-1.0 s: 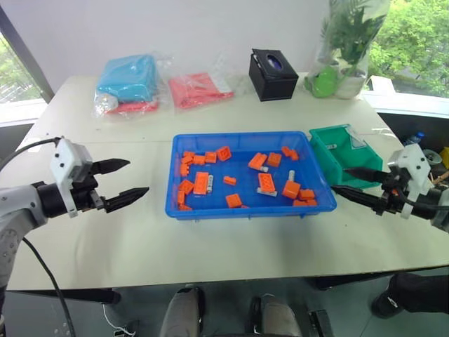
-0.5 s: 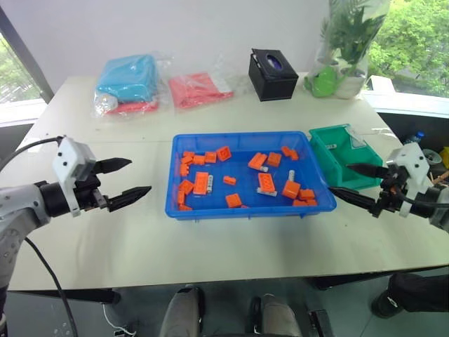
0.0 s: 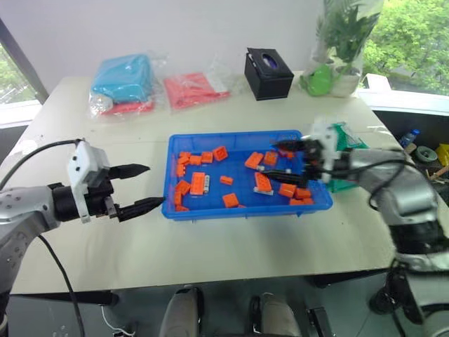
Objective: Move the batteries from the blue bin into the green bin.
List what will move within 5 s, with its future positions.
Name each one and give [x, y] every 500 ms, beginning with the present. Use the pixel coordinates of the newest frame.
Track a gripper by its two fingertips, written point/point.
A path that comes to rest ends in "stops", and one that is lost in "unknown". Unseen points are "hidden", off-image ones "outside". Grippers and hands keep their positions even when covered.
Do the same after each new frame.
white battery: [206, 184] [200, 185] [196, 185] [196, 183] [233, 143] [336, 143] hidden hidden hidden hidden hidden
white battery: [263, 192] [257, 190] stops
white battery: [257, 167] hidden hidden hidden [249, 166] stops
white battery: [288, 176] hidden hidden hidden [279, 174] [277, 173] [279, 174] hidden hidden hidden hidden
long orange brick: [263, 182] [257, 182] [253, 181] [253, 181] [255, 181] [253, 180] [255, 181] [255, 181] [256, 181] [254, 179] [229, 178]
long orange brick: [254, 160] [247, 159] stops
left gripper: [150, 168]/[166, 199] [150, 176]/[165, 209] [147, 176]/[163, 210] [145, 166]/[163, 200] [160, 166]/[176, 201] [182, 160]/[196, 193] [182, 164]/[197, 197] [182, 165]/[198, 199] [183, 166]/[199, 199] [183, 163]/[200, 196] [183, 161]/[200, 194]
right gripper: [272, 145]/[259, 172] [216, 166]/[210, 192] [202, 173]/[197, 198] [199, 174]/[193, 193] [236, 135]/[229, 150] [341, 139]/[324, 146] [309, 130]/[287, 147] [270, 156]/[260, 165] [246, 174]/[242, 179] [247, 174]/[241, 178] [226, 171]/[219, 175]

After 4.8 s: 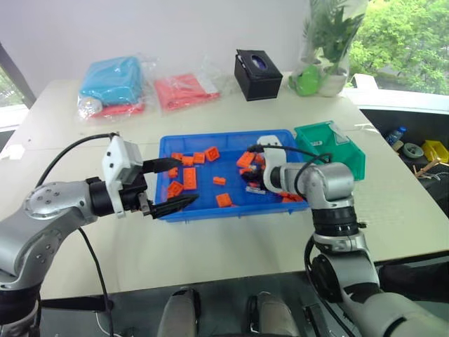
white battery: [255, 190] [257, 190] [258, 189] [259, 189] [290, 153] [330, 161] hidden hidden [345, 171] [341, 168] hidden
white battery: [249, 167] hidden hidden hidden [252, 168] [249, 167] [249, 167] [248, 166] [275, 150] [327, 161] hidden
long orange brick: [250, 176] [197, 180] stops
left gripper: [182, 162]/[199, 195] [184, 160]/[201, 193] [186, 160]/[203, 194] [189, 159]/[205, 194] [192, 161]/[207, 197] [199, 162]/[212, 199] [198, 160]/[211, 196] [196, 159]/[210, 195] [196, 158]/[210, 194] [202, 155]/[215, 191] [203, 158]/[216, 194]
right gripper: [247, 171]/[241, 176] [194, 171]/[187, 174] [218, 175]/[212, 181] [243, 179]/[237, 187] [288, 144]/[282, 151] [312, 132]/[305, 136] [259, 156]/[251, 166] [246, 161]/[238, 170] [274, 145]/[267, 151] [319, 139]/[311, 143] [285, 161]/[280, 165]

